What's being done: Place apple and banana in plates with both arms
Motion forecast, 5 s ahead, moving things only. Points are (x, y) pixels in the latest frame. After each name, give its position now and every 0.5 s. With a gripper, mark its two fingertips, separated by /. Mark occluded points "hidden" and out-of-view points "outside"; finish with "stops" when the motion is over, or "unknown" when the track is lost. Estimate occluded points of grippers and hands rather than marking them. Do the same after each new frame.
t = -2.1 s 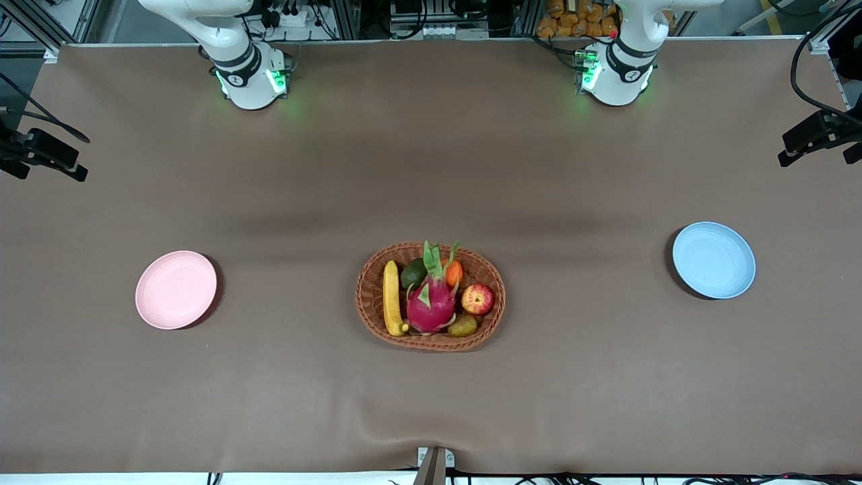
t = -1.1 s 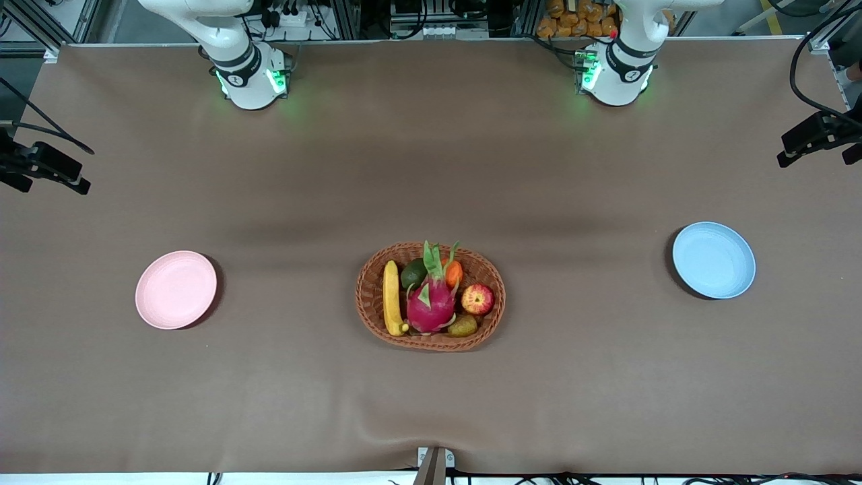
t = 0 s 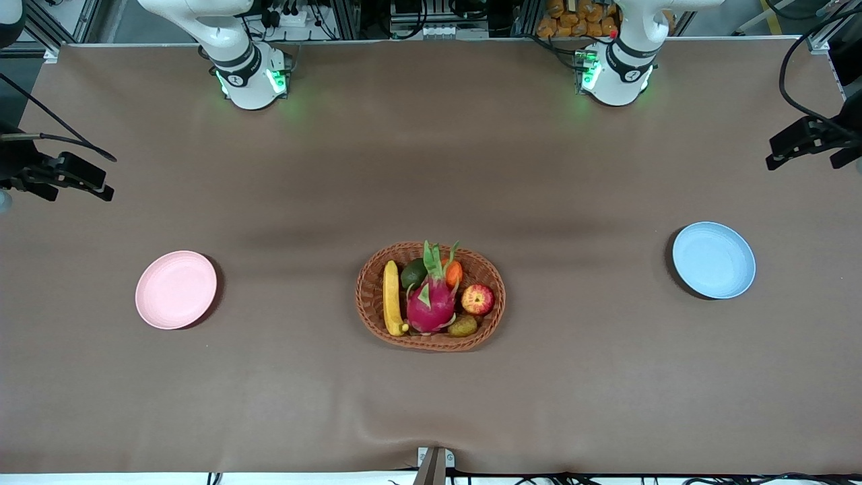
robot's left gripper: (771, 166)/(831, 163) (676, 197)/(730, 200) (579, 243)/(628, 247) (510, 269)/(553, 272) (482, 292)/(522, 295) (463, 298)/(501, 302) (457, 295)/(494, 300) stops
robot's right gripper: (59, 196)/(110, 196) (45, 195)/(96, 197) (29, 190)/(77, 196) (18, 192)/(65, 200) (11, 196)/(56, 206) (19, 201)/(64, 210) (60, 207)/(107, 211) (121, 223)/(161, 225) (188, 244)/(227, 241) (251, 272)/(290, 264) (247, 287)/(285, 281)

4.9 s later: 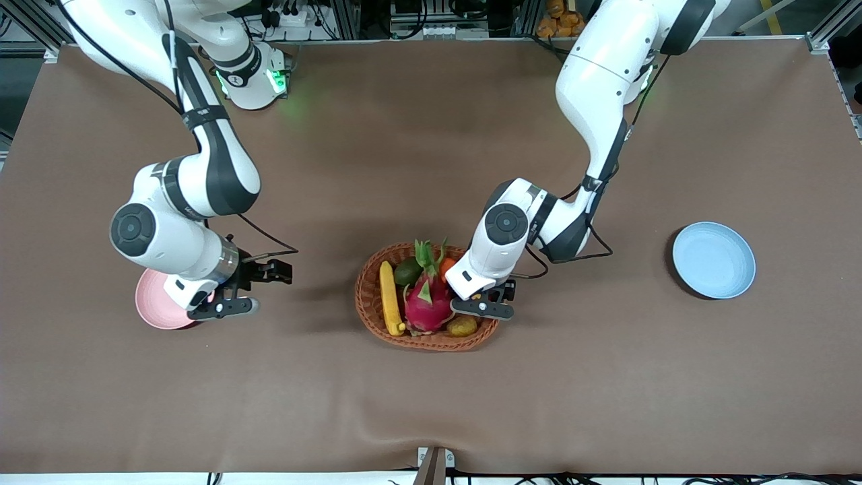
red apple: hidden hidden hidden hidden hidden (730, 259) (726, 261) (722, 264) (718, 268) (716, 274) (717, 278)
robot's left gripper: (458, 293)/(494, 299) (462, 297)/(490, 302) (471, 289)/(502, 294) (555, 287)/(591, 290) (653, 272)/(688, 277) (716, 254)/(749, 260) (705, 254)/(736, 262) (712, 258)/(742, 266) (709, 258)/(741, 267) (708, 259)/(746, 269) (721, 270)/(764, 284)
robot's right gripper: (250, 286)/(287, 280) (244, 288)/(281, 283) (255, 293)/(293, 286) (323, 301)/(362, 296) (353, 318)/(393, 316) (365, 331)/(404, 326) (374, 325)/(413, 320) (365, 332)/(401, 325) (377, 332)/(397, 328) (384, 332)/(403, 329) (388, 332)/(401, 330)

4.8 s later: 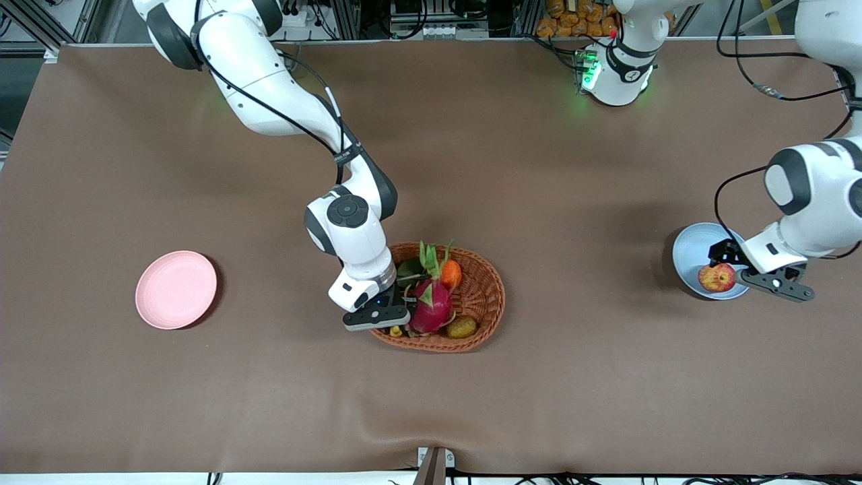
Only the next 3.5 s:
yellow banana: (389, 299) (386, 303) (373, 300) (322, 286) (257, 278) (192, 272) (183, 279) (185, 284)
robot's left gripper: (715, 265)/(756, 278) (739, 274)/(786, 290) (742, 236)/(795, 254) (762, 181)/(823, 196) (779, 112)/(845, 123) (770, 142)/(833, 153) (760, 153)/(823, 159) (759, 168)/(820, 170)
robot's right gripper: (388, 332)/(401, 330) (384, 337)/(398, 335) (369, 335)/(384, 334) (305, 332)/(320, 334) (177, 295)/(193, 296) (154, 294)/(168, 295) (157, 305)/(180, 307) (102, 298)/(147, 301)

